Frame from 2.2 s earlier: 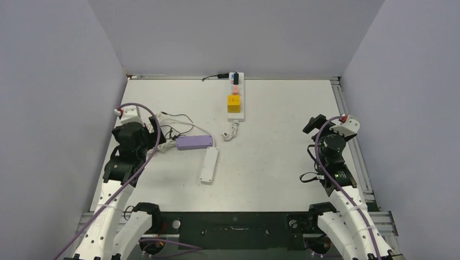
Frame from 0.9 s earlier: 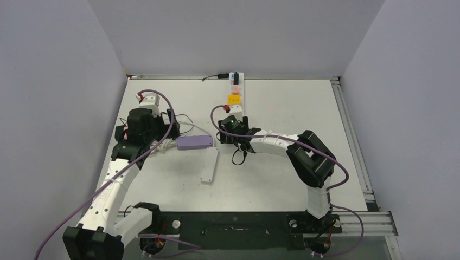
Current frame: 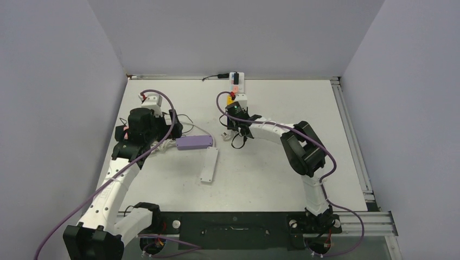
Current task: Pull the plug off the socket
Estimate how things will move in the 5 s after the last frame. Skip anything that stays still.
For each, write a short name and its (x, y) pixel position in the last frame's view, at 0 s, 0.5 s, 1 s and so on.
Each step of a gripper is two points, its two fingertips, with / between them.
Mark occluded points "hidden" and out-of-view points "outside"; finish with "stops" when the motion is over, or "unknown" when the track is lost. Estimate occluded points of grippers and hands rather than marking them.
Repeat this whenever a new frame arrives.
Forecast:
white power strip with yellow cube: (236, 96) (237, 97) (242, 111) (247, 126) (250, 138) (252, 144) (252, 144) (252, 145) (249, 146) (244, 150) (239, 154)
black plug adapter with cable: (236, 78) (236, 78) (241, 91) (246, 105) (250, 116) (252, 122) (252, 122) hidden (242, 125) hidden hidden
robot's left gripper: (162, 127)/(182, 126) (163, 127)/(183, 126) (165, 128)/(185, 127) (167, 129)/(187, 128) (169, 130)/(188, 129) (176, 105)/(197, 106) (182, 108)/(202, 108) (184, 112)/(203, 113) (186, 113)/(205, 114) (190, 119)/(207, 117) (196, 124)/(212, 120)
robot's right gripper: (231, 123)/(236, 123) (233, 122)/(234, 122) (240, 136)/(241, 135) (247, 168)/(248, 168) (243, 178)/(261, 171) (256, 133)/(274, 133) (246, 129)/(263, 128) (238, 137)/(255, 134) (244, 138)/(249, 137) (228, 149)/(234, 145) (217, 140)/(229, 131)

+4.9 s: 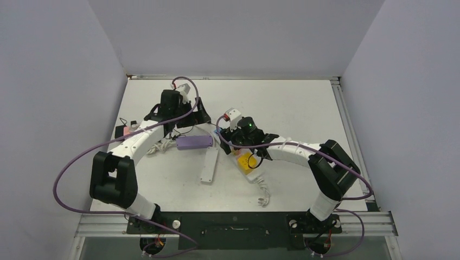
robot's left gripper: (194, 122)/(211, 119) (198, 126)/(213, 120) (200, 127)/(214, 122) (208, 133)/(218, 130) (211, 132)/(218, 130) (214, 126)/(219, 124) (215, 130)/(219, 128) (217, 128)/(220, 128) stops
robot's right gripper: (220, 146)/(232, 136) (217, 139)/(226, 132) (221, 134)/(225, 132) (225, 130)/(229, 129) stops

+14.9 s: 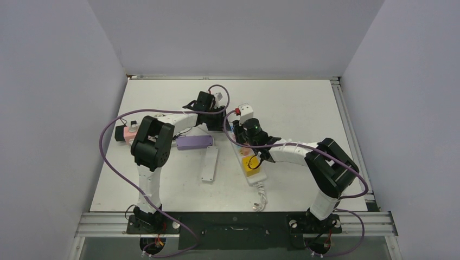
black plug adapter with cable: (239, 131) (260, 127) (281, 123) (278, 126) hidden (278, 126) stops
robot's left gripper: (224, 130)/(230, 129) (213, 127)/(227, 126) (213, 126)/(227, 126) (213, 127)/(227, 126) (212, 127)/(227, 127) (213, 124)/(228, 124) (214, 125)/(229, 126) (218, 128)/(233, 128) (225, 134)/(237, 132) (227, 142)/(236, 141) (229, 141)/(236, 140)
robot's right gripper: (234, 130)/(238, 129) (251, 119)/(255, 118) (280, 120)/(284, 121) (269, 123)/(279, 125) (264, 119)/(282, 122) (237, 147)/(253, 141) (241, 150)/(252, 145) (241, 151)/(246, 148) (240, 146)/(244, 144) (239, 144)/(243, 141) (236, 143)/(240, 141)

